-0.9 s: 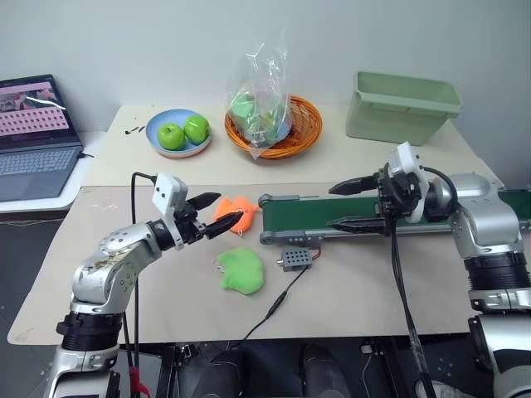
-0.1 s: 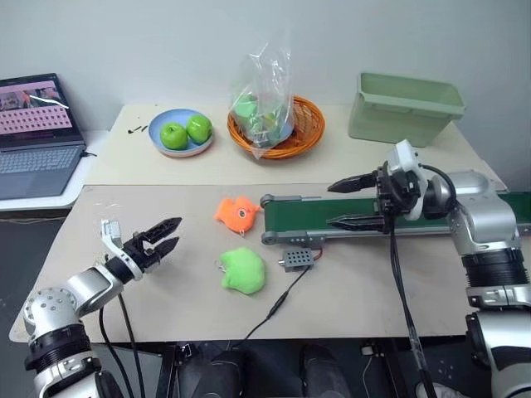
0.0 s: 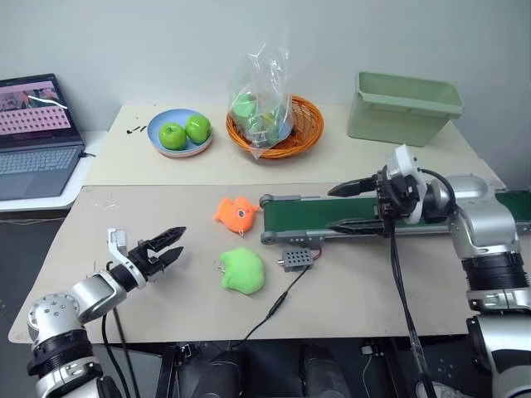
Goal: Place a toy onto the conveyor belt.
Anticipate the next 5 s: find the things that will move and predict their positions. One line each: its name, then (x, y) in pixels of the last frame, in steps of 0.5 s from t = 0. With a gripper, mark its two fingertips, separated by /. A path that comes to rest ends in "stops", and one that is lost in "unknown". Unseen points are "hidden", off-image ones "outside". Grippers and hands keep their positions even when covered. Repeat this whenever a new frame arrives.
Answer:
green plush toy: (242, 270) (243, 270) (246, 271) (249, 271) (240, 247) (231, 223) (222, 221) (237, 216) (258, 211) (279, 206) (279, 205)
left gripper: (187, 227)/(183, 246) (226, 243)/(221, 262) (243, 248)/(238, 264) (245, 258)/(244, 262) (236, 239)/(237, 245) (227, 221)/(231, 229) (232, 224)/(232, 229) (247, 221)/(247, 225) (267, 216)/(266, 220) (287, 211)/(285, 215) (288, 203)/(289, 218)
right gripper: (327, 193)/(326, 226) (337, 196)/(333, 230) (345, 198)/(340, 232) (346, 198)/(340, 233) (340, 196)/(336, 231) (335, 195)/(331, 229) (334, 195)/(330, 228) (338, 195)/(333, 228) (343, 194)/(337, 229) (348, 194)/(340, 229) (349, 193)/(342, 228)

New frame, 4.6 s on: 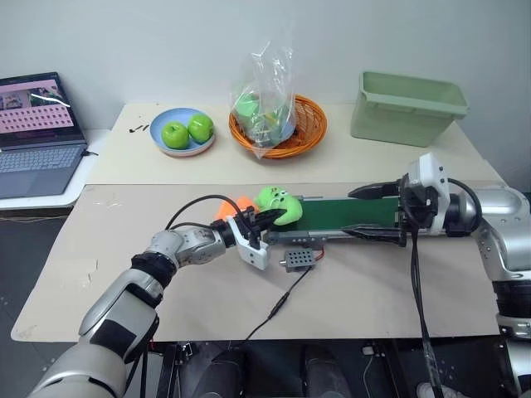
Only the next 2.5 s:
green plush toy: (279, 206) (280, 205) (280, 205) (318, 205) (357, 201) (390, 201)
left gripper: (287, 210)/(285, 214) (288, 201)/(290, 219) (290, 192)/(295, 225) (280, 194)/(288, 224) (259, 191)/(274, 219) (246, 189)/(265, 216)
right gripper: (348, 194)/(340, 229) (349, 193)/(342, 227) (350, 192)/(344, 226) (345, 189)/(340, 222) (339, 185)/(335, 219) (332, 182)/(327, 216)

